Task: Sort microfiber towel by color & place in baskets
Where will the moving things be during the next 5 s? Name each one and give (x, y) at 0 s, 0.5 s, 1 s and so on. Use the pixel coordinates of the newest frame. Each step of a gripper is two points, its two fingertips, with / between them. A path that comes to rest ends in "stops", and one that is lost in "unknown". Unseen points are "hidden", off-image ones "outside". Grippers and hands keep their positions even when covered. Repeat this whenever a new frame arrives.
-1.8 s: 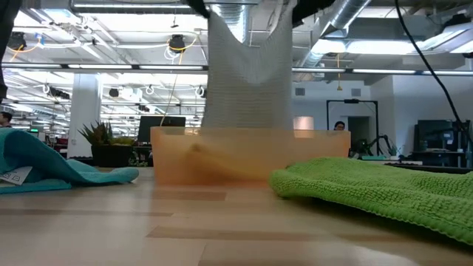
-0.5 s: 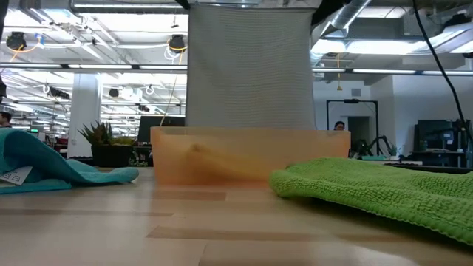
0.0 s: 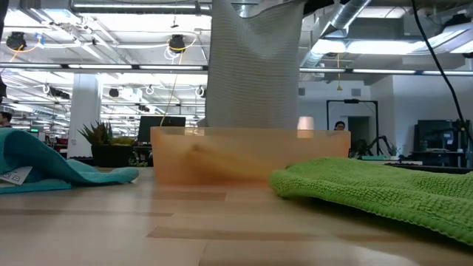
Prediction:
white microfiber towel: (253, 83) (253, 83) (256, 89) (260, 96) (263, 92) (253, 98) (256, 102) (259, 106) (263, 109) (269, 116) (270, 126)
robot's left gripper: outside outside (192, 6)/(192, 6) (218, 16)/(218, 16) (211, 10)/(211, 10) (203, 21)/(203, 21) (192, 36)/(192, 36) (188, 39)/(188, 39) (182, 53)/(182, 53) (192, 53)/(192, 53) (194, 79)/(194, 79)
robot's right gripper: (300, 14)/(300, 14) (300, 13)/(300, 13) (310, 22)/(310, 22) (300, 19)/(301, 19) (306, 19)/(306, 19) (300, 36)/(300, 36) (308, 47)/(309, 47) (320, 50)/(320, 50) (330, 50)/(330, 50) (332, 75)/(332, 76) (333, 89)/(333, 89)

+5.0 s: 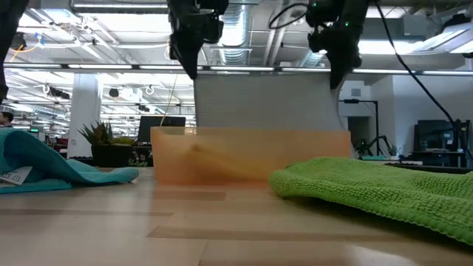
white microfiber towel: (270, 126) (267, 132) (265, 139) (262, 145) (262, 148) (268, 145) (272, 128) (273, 127) (271, 135) (266, 143) (264, 150)
robot's left gripper: (194, 79)/(194, 79) (187, 82)/(187, 82) (194, 90)/(194, 90) (188, 115)/(188, 115) (186, 123)/(186, 123) (194, 111)/(194, 111) (185, 80)/(185, 80) (186, 76)/(186, 76) (178, 103)/(178, 103) (186, 113)/(186, 113) (186, 132)/(186, 132)
robot's right gripper: (333, 89)/(333, 89) (333, 96)/(333, 97) (336, 108)/(336, 108) (327, 120)/(327, 120) (327, 124)/(327, 125) (332, 122)/(332, 122) (343, 86)/(343, 87) (343, 83)/(343, 83) (346, 105)/(346, 105) (337, 115)/(337, 116) (330, 138)/(330, 138)

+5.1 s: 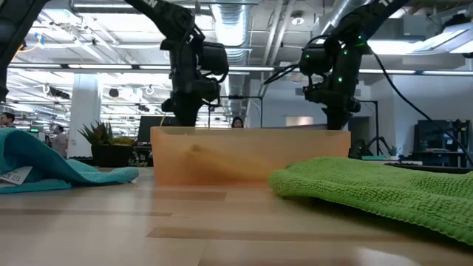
white microfiber towel: (263, 151) (263, 153) (263, 155) (262, 157) (262, 157) (262, 157) (262, 157) (262, 157) (257, 155) (248, 152) (242, 149)
robot's left gripper: (190, 136)/(190, 136) (193, 140)/(193, 140) (192, 140)/(197, 140) (191, 122)/(195, 121) (191, 116)/(196, 114) stops
robot's right gripper: (331, 139)/(331, 139) (327, 138)/(328, 138) (326, 137)/(329, 137) (353, 126)/(345, 127) (357, 161)/(348, 158) (363, 170)/(354, 168) (363, 178)/(357, 175) (350, 165)/(350, 165) (314, 137)/(314, 137) (283, 124)/(283, 123) (260, 110)/(260, 110)

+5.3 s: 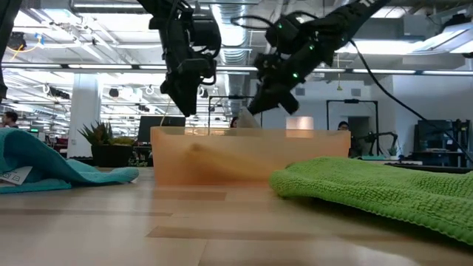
robot's left gripper: (188, 117)/(192, 114) (181, 108)/(185, 105) (180, 97)/(185, 94) stops
robot's right gripper: (246, 115)/(246, 114) (232, 104)/(232, 104) (225, 107)/(224, 106) (221, 105)/(219, 100) (235, 84)/(239, 87) (258, 120)/(268, 131) (259, 151)/(271, 162) (255, 156)/(267, 167) (253, 159)/(266, 169) (259, 164)/(260, 165) (249, 130)/(249, 130)

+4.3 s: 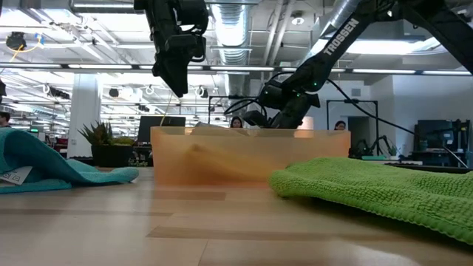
white microfiber towel: (231, 151) (239, 144) (247, 137) (248, 113) (245, 79) (218, 69) (185, 66) (179, 82) (207, 116) (220, 132) (225, 140)
robot's left gripper: (181, 97)/(185, 94) (181, 97)/(185, 94) (181, 97)/(184, 94) (180, 95)/(183, 91) (169, 67)/(173, 62) (162, 44)/(163, 36) (157, 24)/(153, 13) (154, 19)/(148, 5) stops
robot's right gripper: (257, 163)/(262, 167) (253, 149)/(254, 149) (247, 112)/(247, 112) (248, 73)/(248, 74) (245, 37)/(245, 37) (218, 2)/(218, 2) (197, 16)/(197, 16) (188, 24)/(189, 24) (221, 76)/(221, 76) (267, 112)/(268, 112) (270, 116)/(273, 117)

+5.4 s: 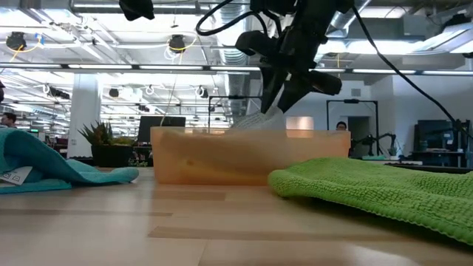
green microfiber towel: (395, 192) (395, 192) (395, 192) (395, 192) (395, 192) (395, 192) (395, 192) (395, 192) (402, 188) (408, 157) (403, 117)
robot's left gripper: (153, 19)/(149, 5) (142, 27)/(138, 14) (129, 30)/(128, 18) (131, 19)/(125, 4) (130, 3)/outside stops
robot's right gripper: (265, 114)/(278, 119) (266, 80)/(284, 92) (307, 4)/(310, 33) outside outside outside outside outside outside outside (394, 21)/(394, 21)

